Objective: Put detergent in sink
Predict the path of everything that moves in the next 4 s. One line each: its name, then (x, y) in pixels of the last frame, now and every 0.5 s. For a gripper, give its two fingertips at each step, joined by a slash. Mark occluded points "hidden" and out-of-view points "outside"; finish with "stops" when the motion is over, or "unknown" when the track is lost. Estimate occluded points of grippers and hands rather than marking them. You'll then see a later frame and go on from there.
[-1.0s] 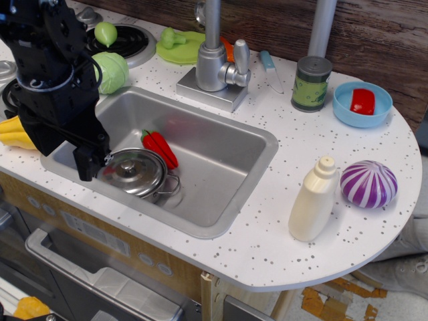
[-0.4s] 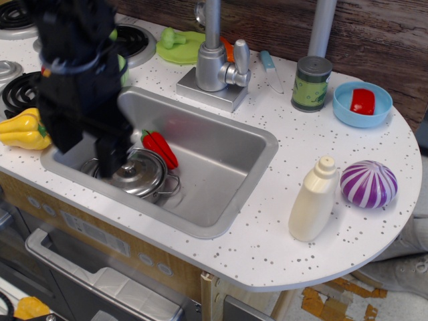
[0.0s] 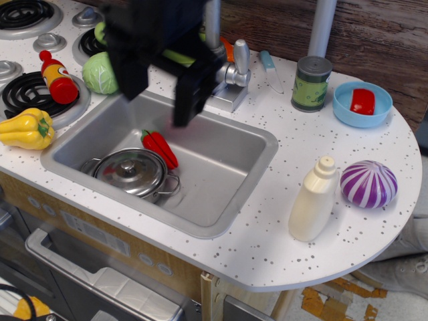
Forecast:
cream detergent bottle: (314, 200) (314, 200) (314, 200) (314, 200) (315, 201) (328, 198) (320, 204) (272, 157) (217, 134)
black robot gripper: (131, 99)/(180, 126) (253, 79)/(313, 110) (316, 113)/(377, 141) (313, 143)/(371, 169) (311, 174)/(365, 197) (309, 189)/(355, 210) (302, 199)/(339, 215) (256, 150)/(289, 167) (203, 130)/(229, 146)

